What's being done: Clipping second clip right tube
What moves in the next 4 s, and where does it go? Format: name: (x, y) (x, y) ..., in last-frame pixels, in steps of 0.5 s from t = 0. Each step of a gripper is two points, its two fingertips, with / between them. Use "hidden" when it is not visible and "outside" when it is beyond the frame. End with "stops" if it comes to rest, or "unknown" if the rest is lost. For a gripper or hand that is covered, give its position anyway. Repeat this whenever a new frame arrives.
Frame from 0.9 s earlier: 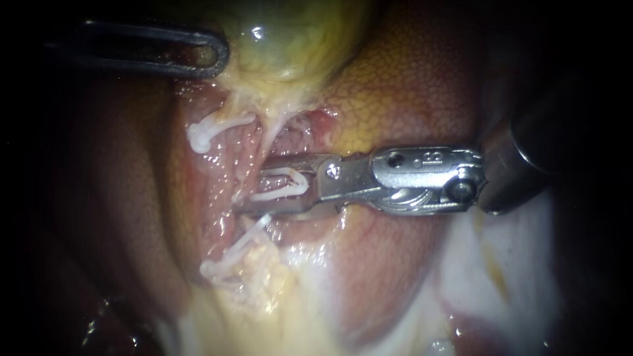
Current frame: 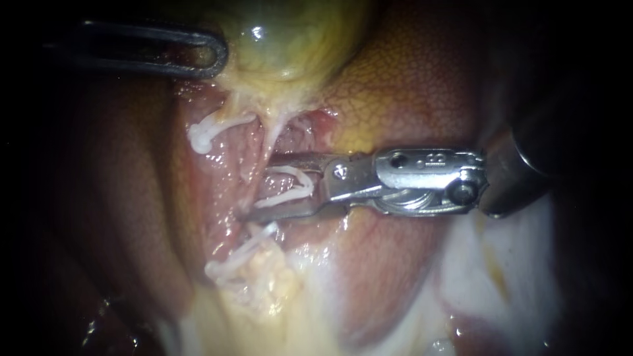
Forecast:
white surgical clip: (286, 186) (318, 195) (332, 194) (316, 206) (303, 217) (295, 223) stops
thin pink tissue tube: (264, 171) (281, 174) (290, 174) (293, 174) (294, 175) (295, 175) (294, 175) (293, 175) (299, 175)
right gripper: (263, 161)/(244, 217) (285, 168)/(274, 229) (298, 167)/(295, 231) (279, 189)/(284, 244) (264, 203)/(275, 256) (253, 210)/(267, 263) (248, 208)/(262, 259) (243, 208)/(251, 246) (243, 226)/(247, 239)

